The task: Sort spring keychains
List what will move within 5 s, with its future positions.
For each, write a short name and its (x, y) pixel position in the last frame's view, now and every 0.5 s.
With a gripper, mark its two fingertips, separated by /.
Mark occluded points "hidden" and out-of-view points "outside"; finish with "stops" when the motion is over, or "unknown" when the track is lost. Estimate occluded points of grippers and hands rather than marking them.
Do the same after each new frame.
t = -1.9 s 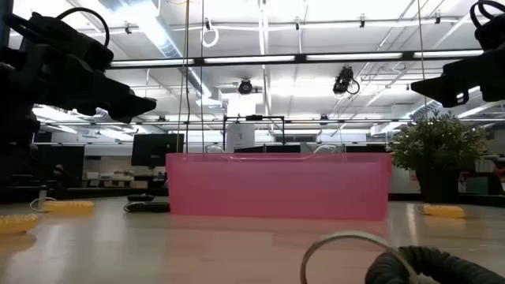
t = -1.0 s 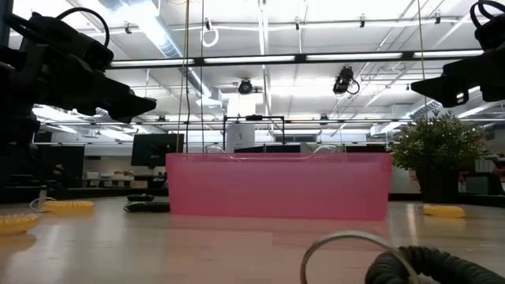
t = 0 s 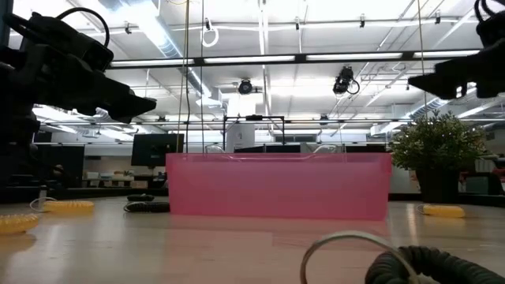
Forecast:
robot's right gripper: (431, 70)/(407, 80) (427, 31)/(413, 35) outside outside outside outside outside outside outside outside/(422, 13) outside/(498, 31)

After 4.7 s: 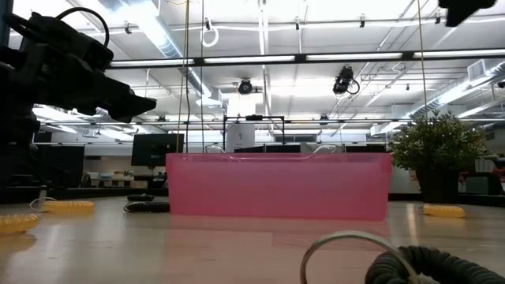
black spring keychain: hidden hidden hidden hidden hidden hidden hidden hidden hidden (427, 105) (305, 64)
robot's right gripper: outside/(457, 30) outside outside outside outside outside outside outside outside (427, 118)/(427, 119) (281, 59)/(281, 60)

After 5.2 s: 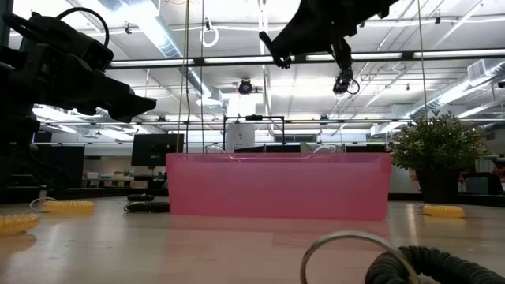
black spring keychain: (275, 50) (275, 54) (277, 57) (273, 201) (281, 207) (288, 211) stops
robot's right gripper: (272, 53)/(272, 54) (273, 58)/(273, 59) (271, 60)/(276, 66) (272, 63)/(282, 75) (267, 26)/(270, 46) outside outside outside (338, 33)/(283, 75) (411, 245)/(341, 217) outside

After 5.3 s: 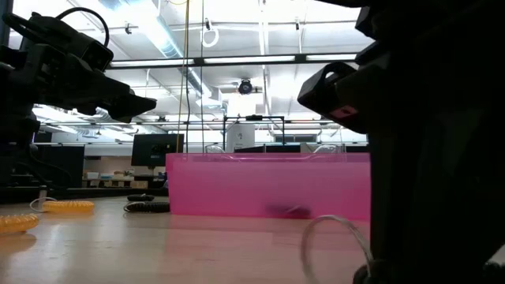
black spring keychain: (418, 278) (241, 132) (242, 103) (243, 75) (249, 74) (268, 67) (254, 109) (232, 165) (219, 199) stops
robot's right gripper: outside (246, 152)/(246, 152) (208, 56)/(208, 56) (243, 78)/(244, 79) (252, 83)/(252, 83) (264, 69)/(264, 70) (288, 86)/(291, 88) (288, 86)/(298, 97) (320, 87)/(326, 101) (396, 107)/(405, 118) (428, 127)/(444, 132)

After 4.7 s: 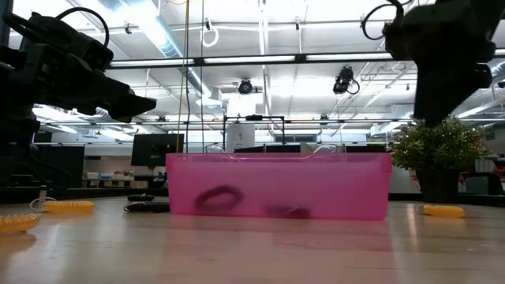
yellow spring keychain: (443, 211) (443, 211) (443, 211) (443, 211) (443, 211) (451, 204) (398, 145) (354, 119) (316, 104) (287, 91) (286, 98)
robot's right gripper: (417, 122)/(429, 128) (431, 136)/(448, 138) (418, 176)/(434, 173) (426, 220)/(440, 212) (426, 223)/(434, 219) (442, 209)/(443, 209) (386, 145)/(386, 145) (343, 119)/(344, 119) (306, 103)/(307, 103) (278, 87)/(279, 88) (279, 95)/(280, 96)

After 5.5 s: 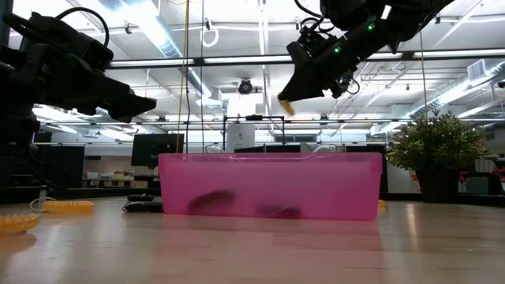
robot's right gripper: (278, 97)/(282, 99) (278, 100)/(286, 103) (302, 106)/(310, 109) (347, 134)/(354, 135) (358, 166)/(364, 165) (371, 185)/(378, 183) (376, 202)/(384, 202) (376, 205)/(388, 207) (374, 203)/(384, 205) (392, 210)/(398, 210) (399, 211)/(399, 211)

